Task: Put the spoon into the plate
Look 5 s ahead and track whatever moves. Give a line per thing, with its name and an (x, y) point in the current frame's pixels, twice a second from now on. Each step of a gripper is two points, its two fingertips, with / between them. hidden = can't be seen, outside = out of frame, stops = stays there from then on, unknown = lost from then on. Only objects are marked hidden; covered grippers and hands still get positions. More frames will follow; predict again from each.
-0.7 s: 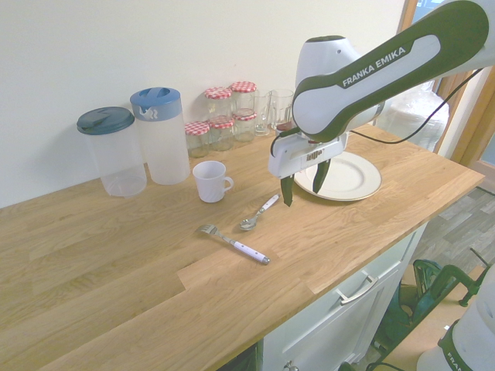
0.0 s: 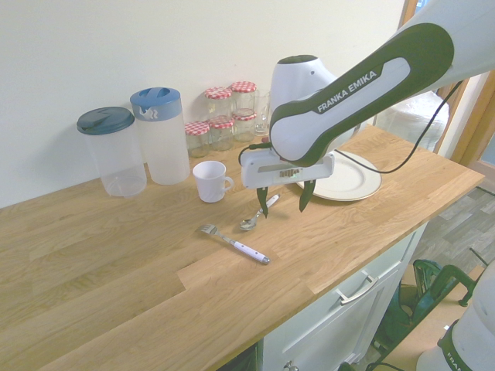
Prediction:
spoon with white handle: (258, 213) (258, 213) (258, 213) (258, 213) (257, 213) (255, 213) (254, 211) (273, 193) (304, 173) (321, 170) (325, 172)
gripper: (325, 202)/(299, 203) (329, 197)/(303, 194) (322, 195)/(298, 190) (312, 200)/(290, 195) (308, 200)/(290, 195) (302, 198)/(294, 196) (298, 197)/(297, 197) (312, 178)/(311, 177) (343, 170)/(341, 170) (352, 176)/(351, 176) (357, 177)/(356, 177)

